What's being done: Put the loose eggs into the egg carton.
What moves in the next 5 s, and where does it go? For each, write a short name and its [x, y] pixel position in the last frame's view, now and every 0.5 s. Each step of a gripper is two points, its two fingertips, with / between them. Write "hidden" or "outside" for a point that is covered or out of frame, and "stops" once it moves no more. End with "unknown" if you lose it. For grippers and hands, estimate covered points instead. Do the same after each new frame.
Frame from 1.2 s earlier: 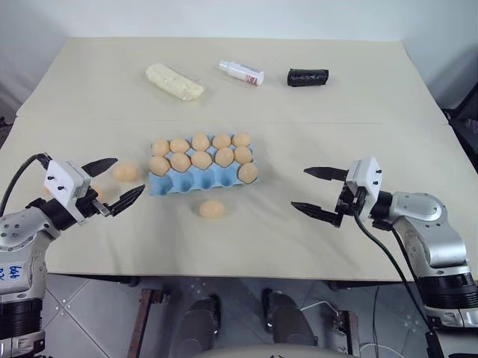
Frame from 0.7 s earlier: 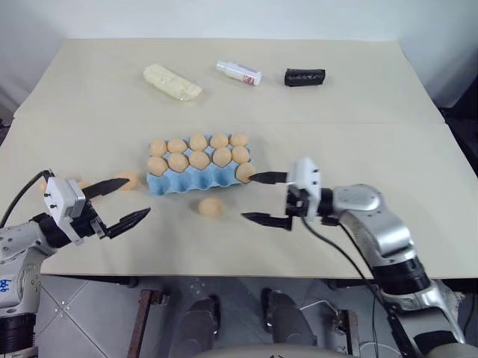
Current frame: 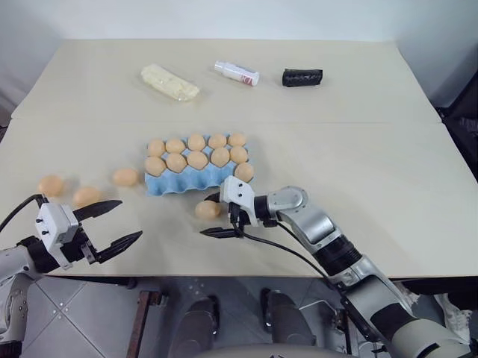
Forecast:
brown egg: [208, 210] [212, 188] [219, 167] [220, 174] [226, 173] [228, 173] [228, 173] [230, 173] [230, 173] [226, 174] [226, 174]
brown egg: [125, 177] [122, 179] [122, 181] [124, 182] [132, 175] [132, 174] [130, 173] [149, 148] [185, 161] [206, 176] [205, 177]
brown egg: [51, 186] [49, 187] [48, 188] [49, 188] [62, 178] [62, 179] [61, 181] [64, 178] [63, 178] [57, 182] [55, 182]
left gripper: [122, 201]/[143, 232] [123, 199]/[145, 228] [124, 197]/[147, 225] [95, 202]/[126, 222] [85, 179]/[122, 192] [111, 153]/[145, 165] [124, 160]/[145, 167] [152, 136]/[166, 147] [188, 141]/[202, 162] [178, 150]/[197, 178] [76, 201]/[112, 212]
right gripper: [204, 200]/[199, 232] [211, 178]/[205, 200] [218, 154]/[210, 176] [252, 171]/[245, 206] [275, 178]/[267, 214] [274, 172]/[264, 208] [275, 168]/[263, 204] [276, 166]/[263, 203] [279, 166]/[264, 202] [279, 167]/[264, 204] [266, 171]/[255, 208]

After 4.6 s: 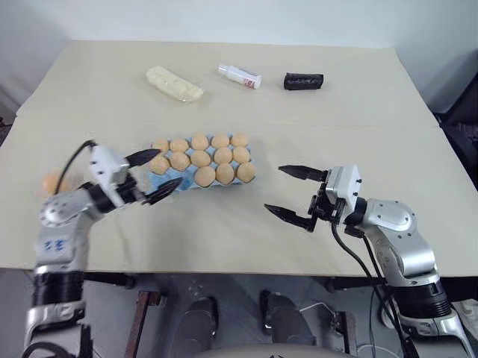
brown egg: hidden [90, 193] [92, 191] [90, 196] [147, 172] [176, 175] [178, 179] stops
brown egg: [55, 183] [55, 182] [58, 181] [54, 183] [49, 187] [49, 187] [50, 186] [50, 186] [47, 187] [44, 187] [77, 170]
left gripper: [161, 151]/[183, 178] [55, 213]/[95, 220] [44, 189]/[87, 192] [76, 188]/[101, 190] [153, 159]/[167, 169] [179, 159]/[195, 177] [118, 187]/[144, 196] [39, 220]/[77, 215] [10, 198]/[51, 189] [26, 179]/[56, 173] [75, 160]/[95, 164]
right gripper: [278, 168]/[264, 204] [263, 172]/[252, 209] [257, 173]/[249, 210] [253, 173]/[244, 210] [255, 172]/[244, 208] [259, 169]/[247, 204] [255, 170]/[244, 207] [250, 173]/[240, 211] [246, 173]/[237, 212] stops

